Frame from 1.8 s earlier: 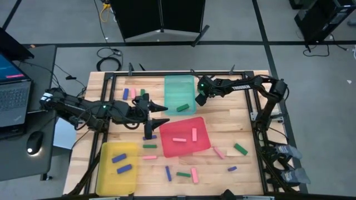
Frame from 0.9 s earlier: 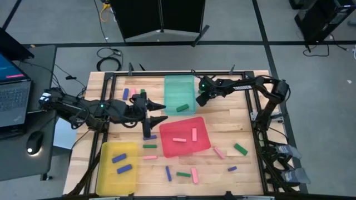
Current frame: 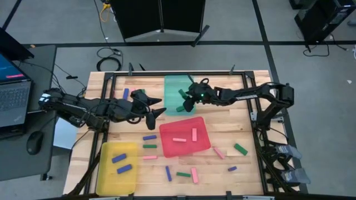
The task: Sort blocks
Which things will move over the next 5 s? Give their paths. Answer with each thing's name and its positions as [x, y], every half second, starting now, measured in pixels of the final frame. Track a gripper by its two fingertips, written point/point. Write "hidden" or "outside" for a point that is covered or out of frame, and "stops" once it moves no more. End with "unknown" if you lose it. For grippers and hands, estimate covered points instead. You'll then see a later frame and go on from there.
green block: [183, 94] [179, 98] stops
robot's left gripper: [162, 100]/[166, 108] [161, 101]/[165, 109] [156, 104]/[161, 111] [153, 112]/[158, 119] [151, 122]/[155, 129] [150, 130]/[152, 137] [149, 131]/[150, 139] [150, 132]/[152, 139] [148, 133]/[149, 140] [148, 135]/[149, 137] [150, 139]/[151, 141]
robot's right gripper: [182, 97]/[185, 93] [185, 92]/[190, 84] [208, 104]/[210, 96] [213, 119]/[213, 109] [209, 121]/[210, 112] stops

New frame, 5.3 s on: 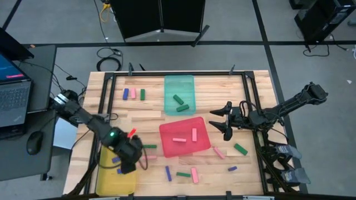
pink block: [219, 153] [219, 153] [219, 153] [219, 153] hidden hidden hidden [215, 140] [199, 136] [190, 136] [187, 137]
robot's left gripper: [130, 157]/[130, 159] [115, 159]/[117, 164] [140, 149]/[142, 156] [151, 129]/[155, 135] [151, 124]/[156, 130] [151, 124]/[156, 130] [151, 124]/[156, 130] [152, 123]/[157, 129] [153, 123]/[158, 129] [154, 120]/[159, 125] [144, 96]/[151, 99]
robot's right gripper: [209, 122]/[210, 112] [209, 122]/[210, 113] [205, 132]/[206, 122] [214, 150]/[217, 141] [218, 155]/[222, 147] [217, 156]/[221, 150] [220, 151]/[221, 150] [209, 137]/[210, 135] [190, 137]/[192, 134] [195, 132]/[198, 124] [210, 128]/[213, 119]

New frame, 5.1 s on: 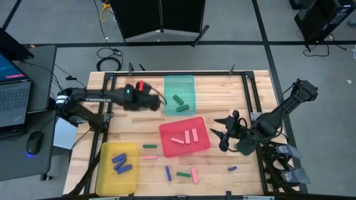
green block: hidden [142, 94] [142, 94] [142, 94] [143, 94] [148, 92] [166, 86] [174, 95] [173, 103] stops
robot's left gripper: [143, 91]/[149, 95] [139, 85]/[144, 87] [141, 90]/[147, 93] [140, 92]/[148, 95] [141, 95]/[147, 97] [145, 92]/[148, 93] [170, 88]/[172, 90] [172, 90]/[179, 95] [176, 90]/[183, 98] [177, 98]/[184, 108] [177, 103]/[181, 115]
robot's right gripper: [210, 129]/[214, 121] [213, 134]/[217, 126] [214, 137]/[217, 128] [215, 138]/[218, 130] [215, 137]/[218, 129] [215, 137]/[218, 128] [213, 134]/[217, 126] [212, 136]/[215, 128] [226, 169]/[223, 159] [235, 173]/[231, 162] [235, 175]/[232, 164]

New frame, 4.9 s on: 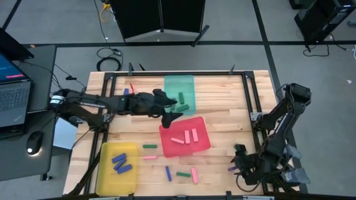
blue block: [232, 168] [231, 168] [229, 169] [214, 164] [183, 152] [150, 158] [131, 164] [126, 168] [127, 174] [126, 178] [126, 178]
robot's left gripper: [177, 102]/[183, 114] [172, 105]/[176, 118] [172, 109]/[174, 123] [166, 112]/[167, 128] [153, 111]/[152, 128] [150, 111]/[148, 130] [149, 111]/[148, 129] [149, 111]/[149, 129] [147, 110]/[152, 125] [153, 126]/[159, 139] [150, 132]/[153, 146]
robot's right gripper: [235, 175]/[232, 163] [235, 174]/[232, 166] [230, 172]/[229, 169] [214, 167]/[214, 164] [182, 155]/[182, 152] [150, 161]/[149, 158] [130, 165]/[129, 162] [127, 168]/[125, 160] [135, 153]/[133, 144] [179, 129]/[180, 121] [204, 126]/[205, 118]

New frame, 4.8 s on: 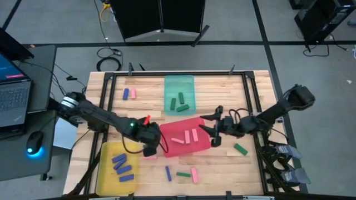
robot's left gripper: [151, 131]/[155, 145] [149, 133]/[151, 147] [148, 138]/[150, 148] [149, 141]/[150, 148] [149, 144]/[149, 146] [157, 131]/[157, 133] [168, 105]/[169, 107] [170, 95]/[174, 100] [172, 92]/[178, 101] [166, 107]/[172, 117] [159, 113]/[166, 124]
robot's right gripper: [199, 125]/[200, 117] [206, 128]/[208, 120] [206, 128]/[208, 120] [206, 126]/[209, 118] [206, 126]/[209, 118] [207, 127]/[209, 119] [207, 129]/[209, 121] [207, 129]/[209, 121] [206, 133]/[208, 124] [196, 143]/[196, 134] [172, 162]/[172, 153]

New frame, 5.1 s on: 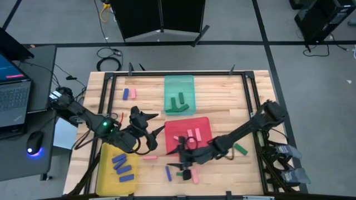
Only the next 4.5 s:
pink block: [150, 157] [150, 157] [150, 157] [150, 157] [150, 157] [150, 157] [150, 157] [150, 157] [160, 150] [186, 130]
robot's right gripper: [167, 164]/[166, 155] [153, 168]/[152, 159] [151, 164]/[150, 155] [152, 162]/[151, 154] [153, 162]/[152, 155] [152, 162]/[152, 155] [154, 161]/[153, 154] [151, 159]/[151, 157] [160, 145]/[159, 143] [190, 129]/[191, 126]

